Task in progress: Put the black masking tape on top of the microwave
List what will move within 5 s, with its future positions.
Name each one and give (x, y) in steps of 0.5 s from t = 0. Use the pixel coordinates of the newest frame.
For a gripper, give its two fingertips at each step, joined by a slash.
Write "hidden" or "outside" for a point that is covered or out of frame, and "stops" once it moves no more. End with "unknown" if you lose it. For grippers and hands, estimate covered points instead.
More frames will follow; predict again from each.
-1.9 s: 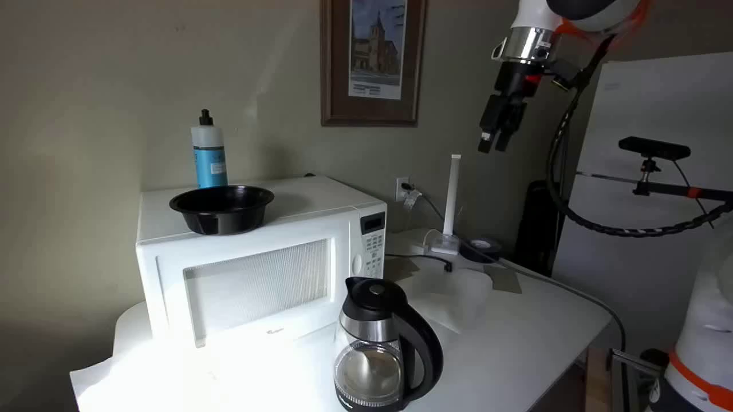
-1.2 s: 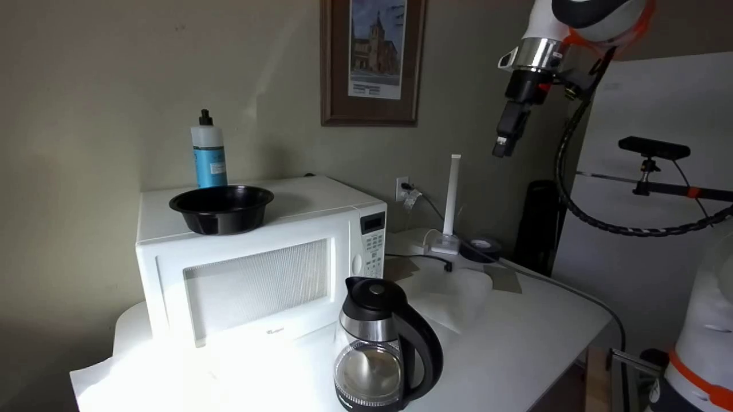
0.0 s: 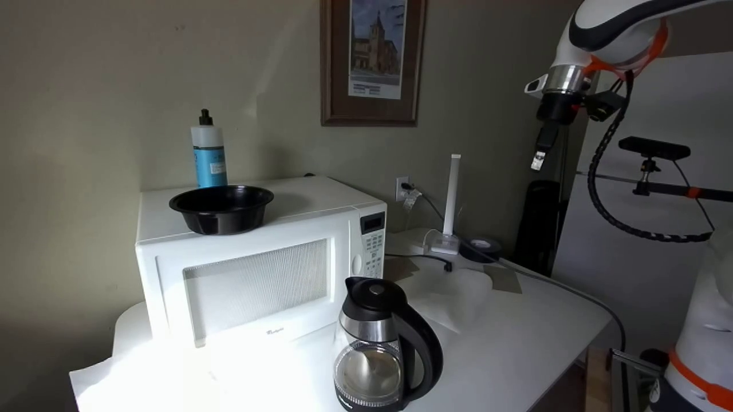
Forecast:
gripper: (535, 172)/(536, 171) (509, 179)/(505, 185) (523, 214)/(519, 221) (518, 211)/(516, 221) (526, 224)/(531, 238) (521, 222)/(526, 236) (503, 227)/(511, 241) (493, 235)/(502, 249) (488, 243)/(497, 256) (485, 243)/(494, 255) (484, 249)/(494, 259)

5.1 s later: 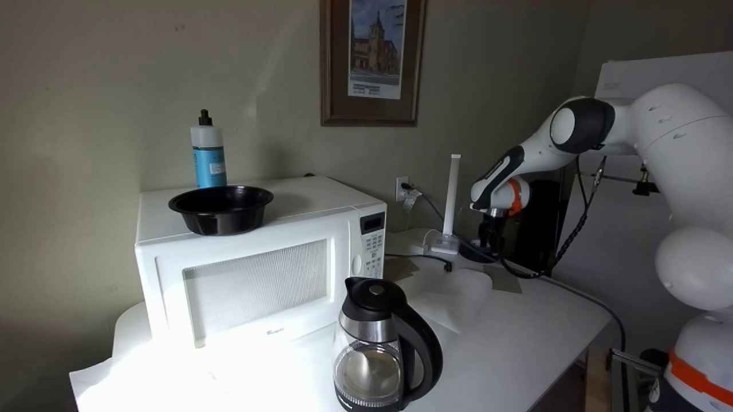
black masking tape roll: (480, 250) (480, 250) (482, 251) (487, 235) (492, 219) (496, 204) (481, 196) (445, 181) (411, 135) (392, 124) (371, 144)
gripper: (484, 251)/(494, 260) (484, 251)/(490, 258) (488, 252)/(493, 258) (515, 235)/(520, 241) (515, 218)/(521, 226) (503, 210)/(513, 220) (493, 206)/(504, 216) (452, 189)/(463, 199) (417, 132)/(429, 144) (412, 133)/(425, 144) (385, 150)/(402, 156)

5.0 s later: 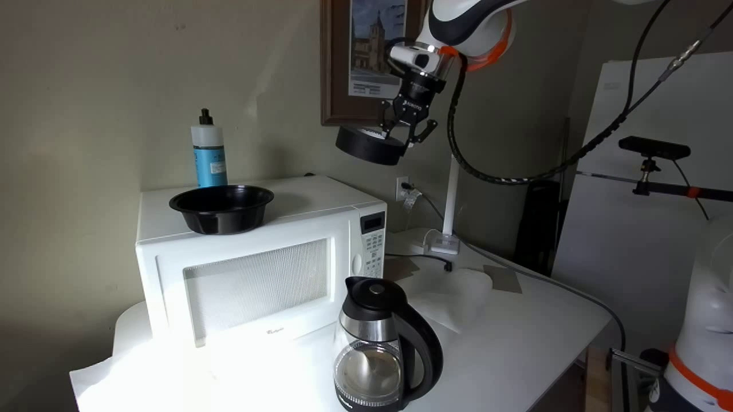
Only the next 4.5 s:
black masking tape roll: (371, 144) (358, 143) (349, 155) (333, 169) (333, 179) (341, 180) (346, 184) stops
gripper: (385, 150)/(402, 156) (368, 139)/(384, 145) (364, 167)/(380, 171) (346, 173)/(361, 176) (345, 181)/(359, 184) (354, 182)/(368, 185) (360, 186)/(374, 189) (360, 187)/(374, 191) (358, 188)/(373, 192) (353, 179)/(377, 186)

